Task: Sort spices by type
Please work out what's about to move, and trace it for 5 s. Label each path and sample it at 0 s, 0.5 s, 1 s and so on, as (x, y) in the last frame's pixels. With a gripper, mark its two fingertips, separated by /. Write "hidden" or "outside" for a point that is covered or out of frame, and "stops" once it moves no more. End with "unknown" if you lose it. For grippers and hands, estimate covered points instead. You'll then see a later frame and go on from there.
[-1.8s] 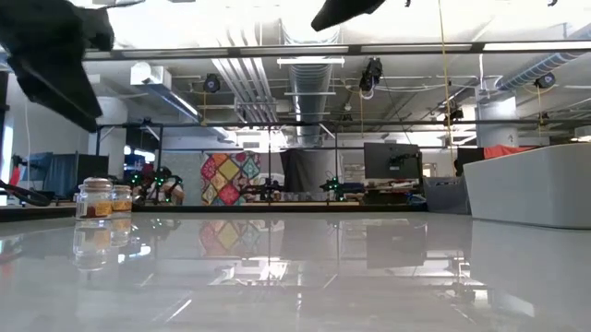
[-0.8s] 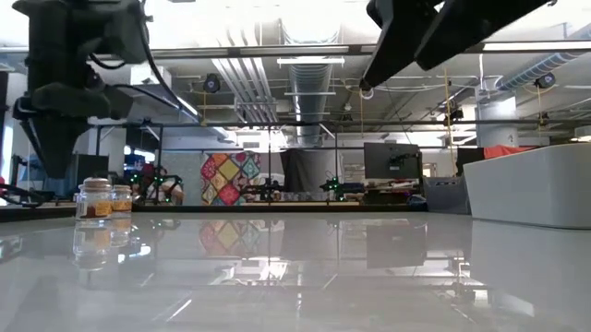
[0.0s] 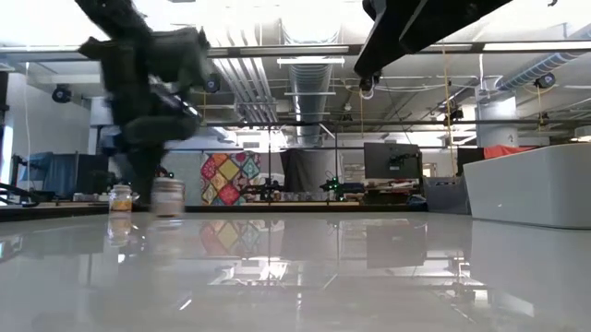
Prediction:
small glass spice jar: (167, 198) (223, 199) (223, 199) (223, 199) (223, 199) (223, 199) (225, 200) (227, 200) (254, 184) (356, 154) (440, 138)
robot's left gripper: (144, 204)/(144, 204) (186, 177)/(186, 177) (191, 208)/(191, 208) (165, 201)/(165, 201) (152, 216)/(152, 216) (152, 223)/(152, 223) (155, 220)/(155, 220) (163, 211)/(163, 211) (164, 208)/(164, 208) (167, 205)/(167, 205) (183, 185)/(183, 185)
robot's right gripper: (403, 49)/(360, 72) (401, 53)/(363, 78) (309, 106)/(310, 111) (216, 150)/(235, 155) (194, 163)/(212, 161) (202, 184)/(220, 182) (209, 189)/(222, 187) (213, 192)/(222, 191) (242, 183)/(245, 182) (342, 137)/(339, 138) (439, 135)/(439, 132)

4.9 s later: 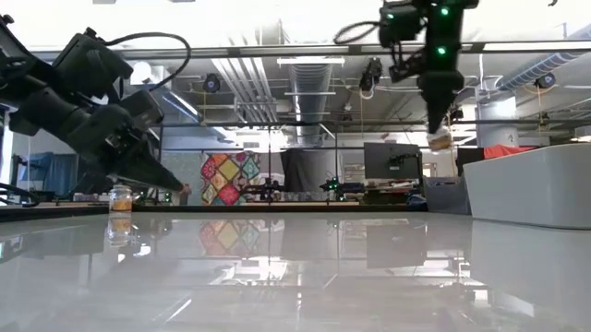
robot's left gripper: (179, 190)/(179, 190) (193, 169)/(193, 169) (190, 168)/(190, 168) (187, 171)/(187, 171) (186, 173)/(186, 173) (185, 174)/(185, 174) (180, 182)/(180, 182) stops
robot's right gripper: (430, 132)/(429, 130) (448, 165)/(455, 159) (446, 182)/(458, 179) (447, 188)/(461, 184) (445, 181)/(463, 176) (458, 177)/(470, 176) (471, 183)/(473, 183) (463, 169)/(467, 168) (448, 187)/(449, 187) (460, 185)/(461, 184) (467, 184)/(468, 183)

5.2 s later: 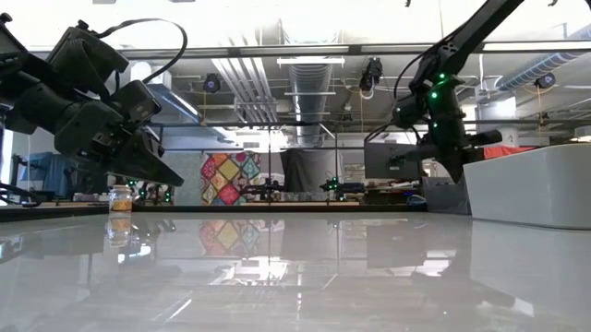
robot's right gripper: (461, 186)/(462, 186) (477, 185)/(478, 184) (464, 178)/(465, 178) (471, 187)/(472, 187) (474, 181)/(475, 180) (490, 174)/(491, 174) (493, 184)/(494, 183) (484, 185)/(485, 184) (483, 173)/(485, 172) (499, 179)/(500, 178) (504, 179)/(505, 178)

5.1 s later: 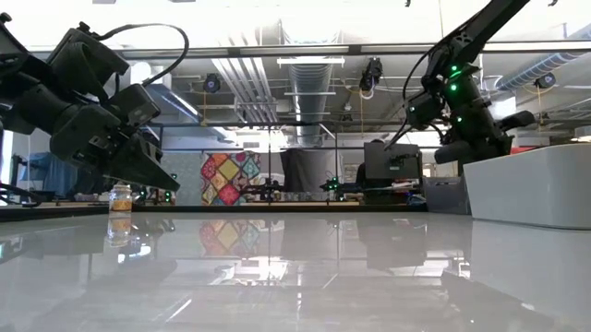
robot's left gripper: (175, 189)/(175, 189) (150, 147)/(150, 147) (29, 120)/(16, 107) outside outside (14, 188)/outside outside outside (118, 145)/(85, 136) (163, 166)/(138, 160) (174, 164)/(149, 152)
robot's right gripper: (504, 178)/(505, 178) (433, 136)/(435, 135) (365, 101)/(372, 103) (337, 123)/(353, 126) (338, 120)/(353, 124) (340, 119)/(354, 123) (343, 123)/(356, 127) (343, 123)/(356, 127) (344, 123)/(356, 128) (317, 106)/(322, 121) (240, 106)/(263, 118)

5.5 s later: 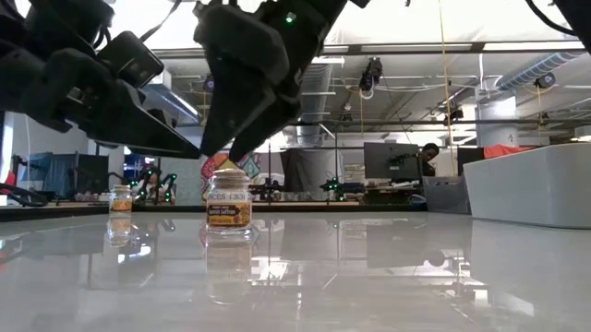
glass saffron jar: (229, 202) (229, 202) (229, 202) (229, 202) (229, 202) (229, 202) (229, 202) (244, 192) (299, 162) (317, 185) (334, 208)
robot's left gripper: (197, 156)/(182, 149) (199, 159)/(185, 153) (190, 168)/(175, 165) (189, 170)/(173, 168) (190, 172)/(176, 170) (185, 181)/(170, 180) (185, 182)/(169, 181) (182, 185)/(167, 185) (175, 163)/(156, 156) stops
robot's right gripper: (208, 152)/(232, 158) (214, 185)/(235, 187) (219, 152)/(239, 164) (213, 131)/(238, 149) (193, 152)/(215, 160) (224, 180)/(242, 178) (224, 193)/(237, 190) (228, 186)/(232, 184) (279, 132)/(278, 133) (308, 131)/(309, 130) (345, 167)/(372, 168)

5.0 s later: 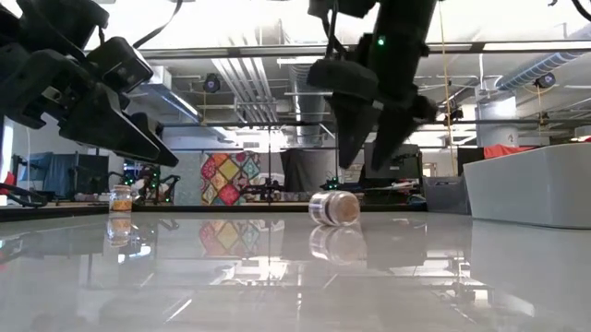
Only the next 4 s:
glass saffron jar: (334, 208) (336, 208) (337, 208) (339, 208) (326, 209) (319, 209) (333, 209) (331, 209) (328, 209)
robot's right gripper: (345, 167)/(372, 168) (302, 177)/(341, 183) (315, 166)/(349, 158) (326, 181)/(363, 178) (303, 203)/(343, 193) (310, 204)/(355, 202) (307, 222)/(352, 222) (315, 210)/(351, 212) (317, 218)/(344, 218)

